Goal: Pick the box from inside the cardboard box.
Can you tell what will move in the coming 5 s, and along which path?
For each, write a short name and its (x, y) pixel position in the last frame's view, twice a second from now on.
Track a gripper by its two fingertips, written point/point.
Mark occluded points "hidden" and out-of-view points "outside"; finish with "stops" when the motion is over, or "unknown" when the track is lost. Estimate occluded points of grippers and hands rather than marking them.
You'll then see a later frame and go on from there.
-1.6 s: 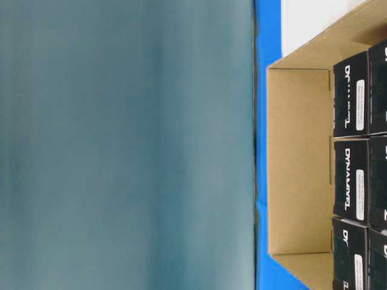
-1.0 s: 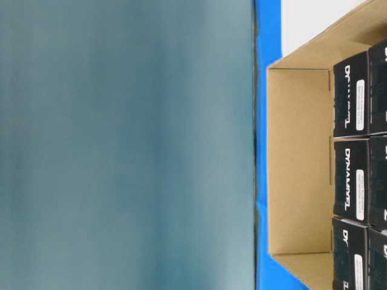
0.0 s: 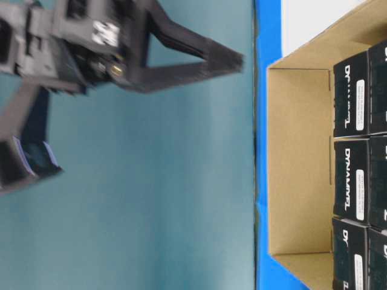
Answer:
small black Dynamixel box: (372, 95) (372, 95) (372, 95) (372, 95) (372, 96) (361, 100) (349, 104) (338, 107) stops
gripper: (242, 60)/(241, 65) (283, 76)/(281, 80) (323, 92)/(320, 94) (356, 98)/(353, 99) (367, 97)/(363, 99) (351, 103)/(347, 104) (335, 106)/(332, 107) (310, 109)/(307, 109) (227, 104)/(225, 106) (81, 84)/(80, 86) (64, 78)/(64, 82)

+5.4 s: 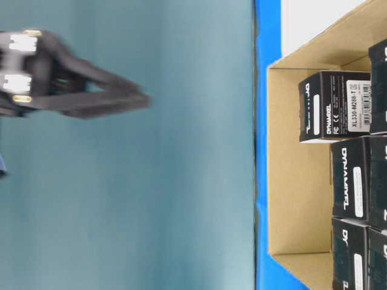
small black Dynamixel box: (336, 107) (336, 107) (336, 107) (336, 107) (338, 106) (309, 110) (183, 101) (72, 66) (72, 26) (146, 4) (236, 0)
gripper: (141, 89)/(151, 101) (252, 107)/(239, 121) (304, 102)/(282, 117) (345, 104)/(317, 116) (361, 102)/(334, 113) (330, 108)/(310, 115) (194, 98)/(182, 105) (80, 60)/(73, 71) (79, 19)/(73, 32) (153, 1)/(145, 7) (245, 0)/(235, 0)

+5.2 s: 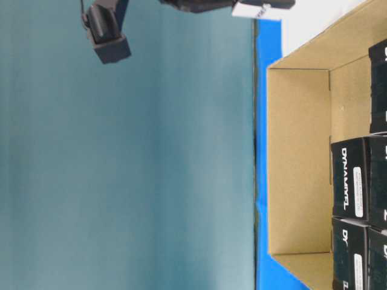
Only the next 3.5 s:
small black Dynamixel box: (265, 0) (281, 6) (298, 12) (314, 18) stops
gripper: (275, 0)/(263, 0) (294, 1)/(278, 8) (312, 2)/(293, 15) (331, 2)/(308, 23) (306, 9)/(285, 33) (234, 25)/(218, 46) (198, 22)/(187, 41) (178, 17)/(169, 34)

